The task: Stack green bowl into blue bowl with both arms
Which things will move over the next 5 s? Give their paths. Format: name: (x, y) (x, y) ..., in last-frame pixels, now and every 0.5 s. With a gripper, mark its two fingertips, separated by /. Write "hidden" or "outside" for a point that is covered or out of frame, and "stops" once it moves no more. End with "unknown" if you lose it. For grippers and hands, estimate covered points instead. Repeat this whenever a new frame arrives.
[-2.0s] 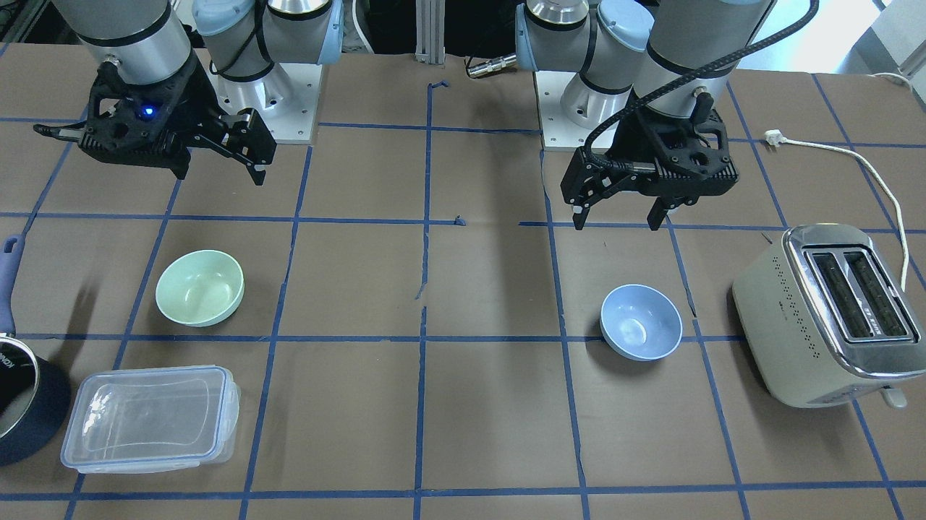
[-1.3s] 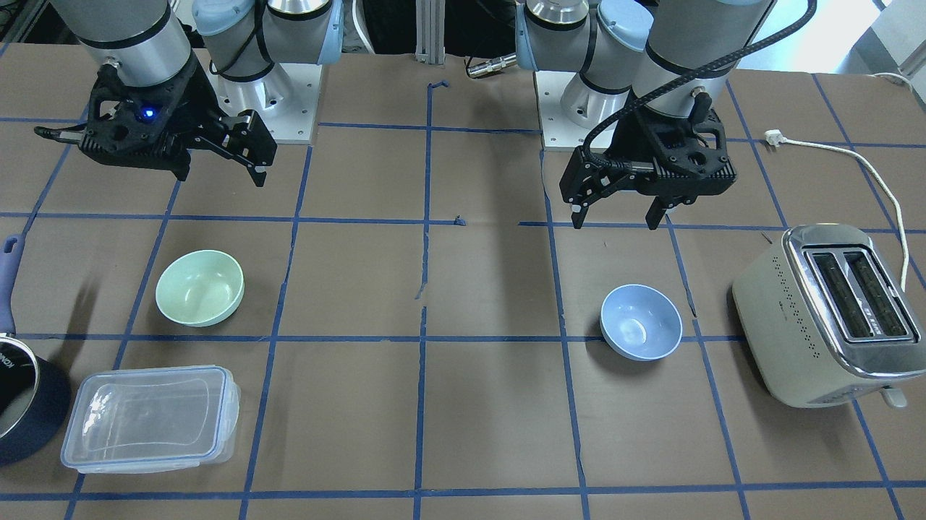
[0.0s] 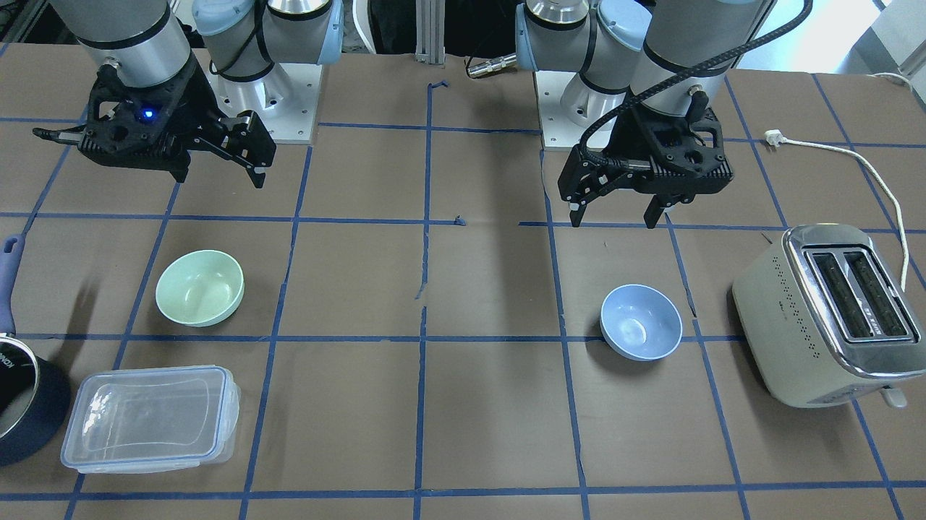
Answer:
robot's left gripper: (647, 220)/(579, 221) (648, 222)/(580, 223) (648, 222)/(580, 223) (647, 222)/(579, 223) (647, 222)/(579, 223) (647, 222)/(579, 224) (650, 223)/(581, 224) (712, 258)/(647, 256) (711, 316)/(655, 317) (708, 324)/(658, 327) (683, 325)/(650, 327)
robot's right gripper: (258, 182)/(188, 177) (258, 187)/(187, 183) (257, 185)/(186, 180) (256, 181)/(186, 175) (256, 181)/(185, 174) (256, 180)/(185, 174) (256, 180)/(185, 174) (255, 181)/(184, 175) (233, 193)/(162, 187) (164, 240)/(100, 230) (161, 270)/(104, 265)

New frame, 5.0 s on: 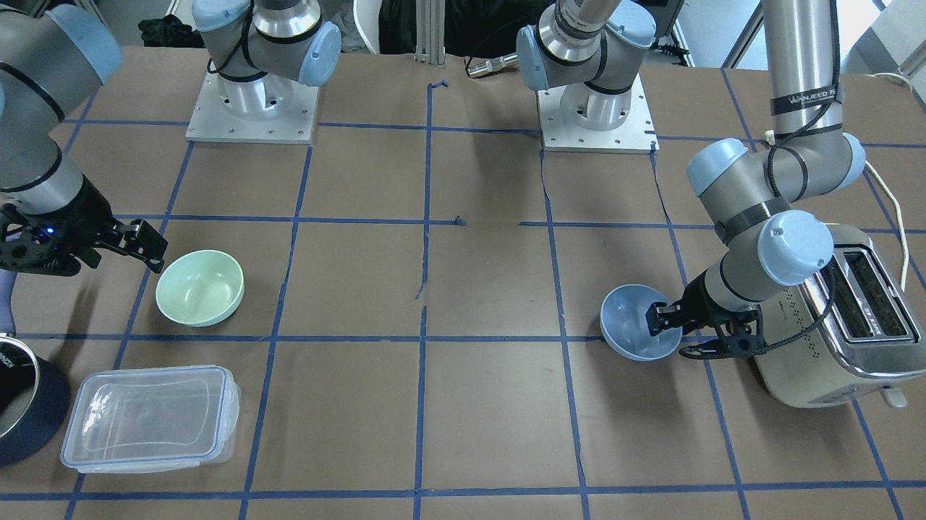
green bowl: (200, 287) (200, 287) (200, 287) (197, 288) (193, 289) (189, 290) (229, 301) (284, 315) (338, 328) (369, 335) (396, 340)
blue bowl: (641, 322) (615, 322) (541, 316) (491, 319) (457, 328) (422, 337) (414, 339) (414, 339) (414, 339) hidden hidden
robot's left gripper: (684, 325)/(651, 327) (647, 323)/(645, 323) (585, 313)/(583, 313) (491, 317)/(488, 317) (463, 328)/(460, 328) (455, 325)/(447, 326) (494, 330)/(450, 333) (629, 273)/(563, 274) (692, 217)/(622, 218) (690, 207)/(619, 207) (692, 202)/(621, 203)
robot's right gripper: (159, 267)/(101, 263) (183, 280)/(131, 275) (187, 286)/(138, 281) (182, 289)/(165, 287) (173, 286)/(171, 286) (163, 289)/(160, 289) (156, 296)/(153, 296) (200, 309)/(198, 308) (298, 317)/(296, 316) (356, 331)/(353, 331) (365, 335)/(362, 334)

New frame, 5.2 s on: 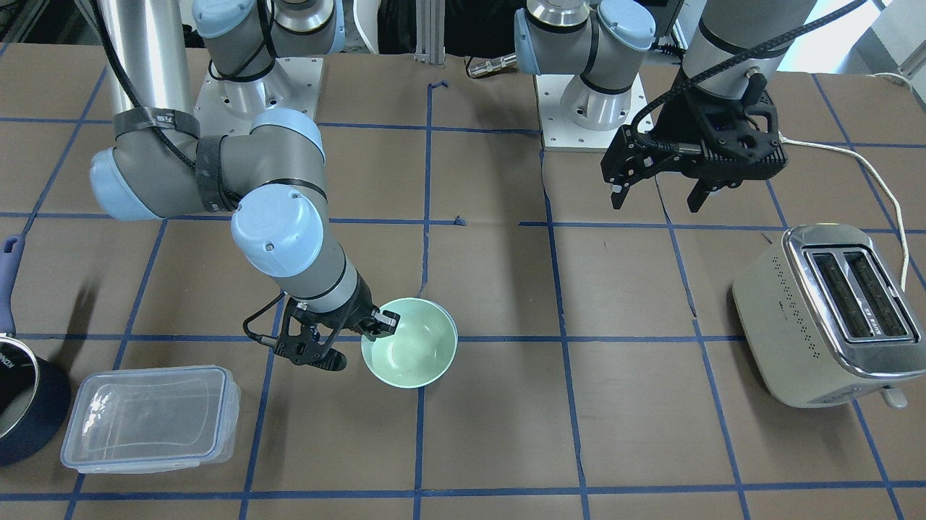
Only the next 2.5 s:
robot's right gripper: (372, 332)/(369, 331) (381, 328)/(377, 327) (387, 339)/(345, 328) (304, 326)/(247, 309) (233, 252)/(167, 235) (238, 206)/(169, 191)

